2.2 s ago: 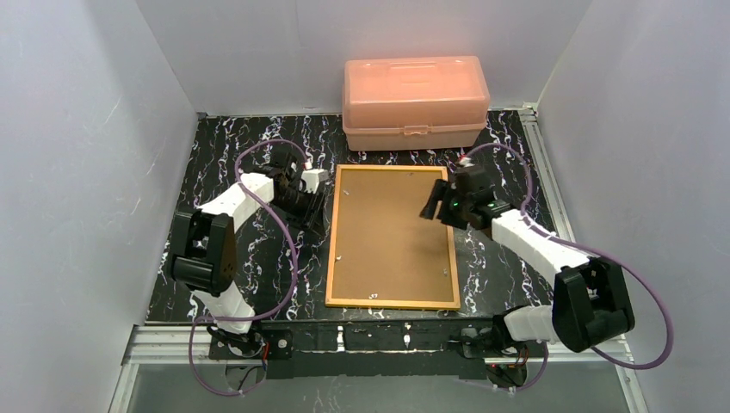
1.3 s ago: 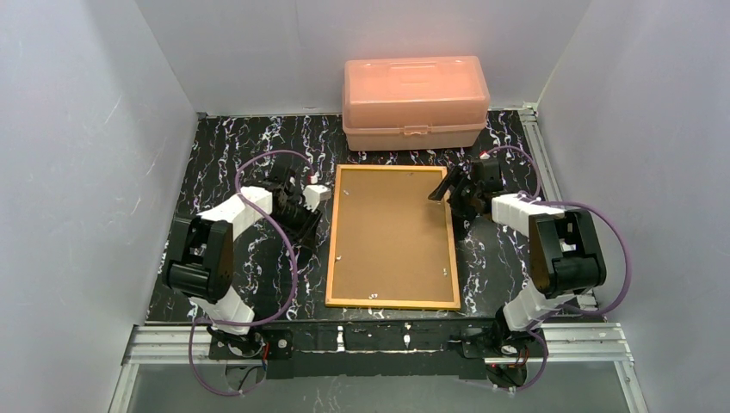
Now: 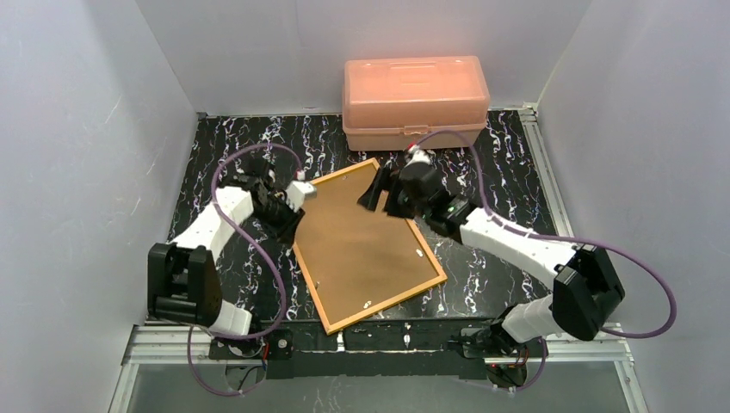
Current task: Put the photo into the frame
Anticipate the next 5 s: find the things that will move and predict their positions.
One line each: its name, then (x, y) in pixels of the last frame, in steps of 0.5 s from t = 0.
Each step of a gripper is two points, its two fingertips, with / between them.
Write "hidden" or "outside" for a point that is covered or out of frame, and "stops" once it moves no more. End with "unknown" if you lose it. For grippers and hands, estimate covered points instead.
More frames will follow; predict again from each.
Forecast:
robot's left gripper: (289, 239)/(293, 242) (274, 184)/(287, 189) (274, 233)/(284, 239) (266, 239)/(278, 252) (266, 244)/(275, 265) (293, 240)/(293, 261) (299, 240)/(296, 259) (300, 241)/(298, 252) (307, 246)/(305, 257) stops
robot's right gripper: (361, 199)/(386, 205) (324, 253)/(349, 259) (314, 261)/(337, 267) (315, 268)/(338, 268) (323, 249)/(345, 250) (313, 270)/(333, 277) (317, 264)/(336, 275) (317, 265)/(337, 277) (333, 259)/(351, 273) (331, 259)/(350, 274) (331, 264)/(348, 281)

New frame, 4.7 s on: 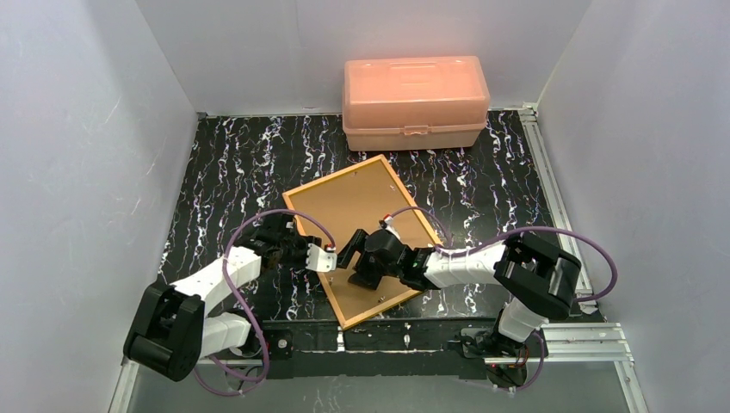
robot's left gripper: (311, 247)/(310, 255) (308, 240)/(309, 248) (293, 190)/(299, 201) (286, 199)/(292, 206) (288, 203)/(292, 207) stops
robot's right gripper: (330, 263)/(349, 278) (331, 264)/(348, 279) (324, 260)/(342, 274) (320, 265)/(339, 278) (318, 269)/(338, 282) (315, 271)/(336, 283) (314, 272)/(334, 284) (312, 271)/(332, 284) (309, 271)/(330, 283) (307, 270)/(328, 282) (303, 255)/(324, 263)

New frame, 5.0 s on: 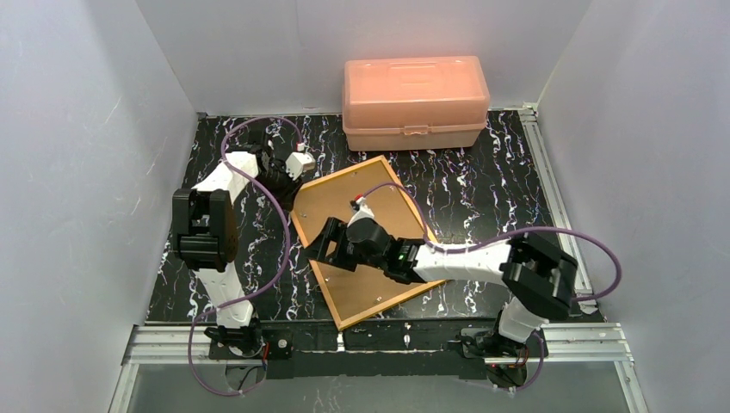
robot's left gripper: (287, 203)/(292, 208) (278, 201)/(284, 206) (280, 203)/(284, 205) (273, 190)/(280, 193) (283, 188)/(289, 189) (291, 199)/(293, 199) (292, 204)/(293, 204) stops
robot's right gripper: (303, 251)/(325, 259) (315, 207)/(335, 208) (295, 204)/(312, 200) (300, 215)/(316, 210) (309, 211)/(323, 205) (306, 211)/(320, 203) (304, 218)/(317, 211) (300, 228)/(313, 220) (301, 231)/(313, 223) (300, 236)/(312, 228) (300, 239)/(311, 231)

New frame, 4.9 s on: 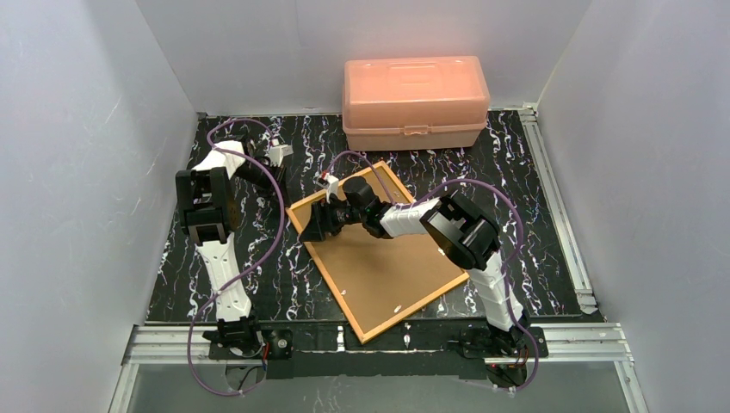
robot's left gripper: (291, 204)/(291, 204) (290, 205)/(291, 205) (290, 205)/(291, 205) (290, 204)/(291, 204) (291, 205)/(291, 205) (290, 204)/(290, 204) (290, 204)/(290, 204) (291, 205)/(292, 205) (283, 207)/(290, 210) (294, 260)/(296, 274) (310, 260)/(310, 271)
robot's right gripper: (300, 239)/(311, 231) (298, 239)/(310, 232) (296, 236)/(307, 231) (295, 235)/(306, 230) (301, 236)/(313, 231) (299, 233)/(313, 228) (294, 236)/(307, 231) (294, 234)/(308, 230) (380, 169)/(406, 171) (396, 191)/(422, 195) (381, 183)/(404, 189)

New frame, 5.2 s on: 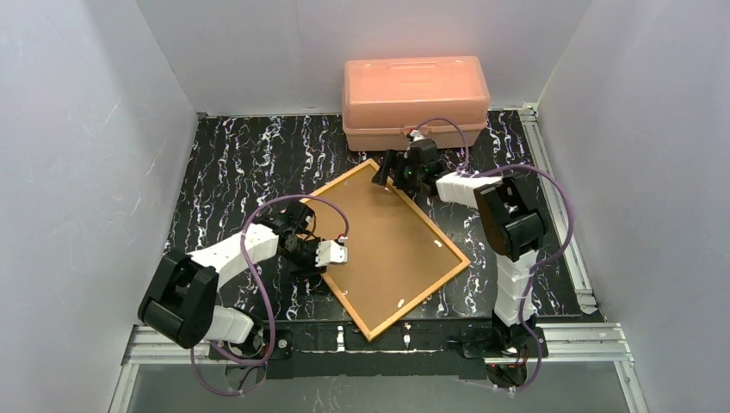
wooden picture frame with brown backing: (372, 243) (365, 241) (362, 243) (362, 243) (362, 243) (360, 243) (357, 243) (351, 242) (356, 242) (372, 244) (372, 244)
robot's left gripper: (309, 266)/(309, 275) (309, 277)/(310, 290) (291, 218)/(296, 227) (268, 198)/(274, 202) (274, 214)/(278, 217) (275, 238)/(278, 241) (298, 257)/(299, 260) (262, 214)/(264, 216) (268, 245)/(269, 246) (289, 252)/(290, 253) (285, 211)/(289, 210)
robot's right gripper: (373, 179)/(396, 184) (346, 175)/(369, 178) (388, 168)/(417, 174) (435, 226)/(463, 241) (429, 237)/(452, 256) (425, 206)/(448, 224) (407, 184)/(430, 199) (417, 184)/(441, 199) (422, 202)/(446, 218) (413, 188)/(437, 201) (349, 200)/(369, 195)

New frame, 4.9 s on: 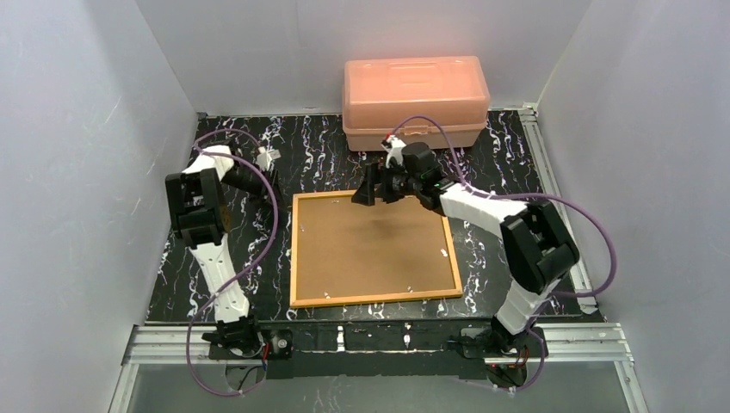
robot's right gripper: (352, 198)/(373, 194) (314, 217)/(331, 206) (298, 225)/(315, 212) (292, 231)/(308, 218) (288, 235)/(303, 223) (287, 237)/(301, 226) stops

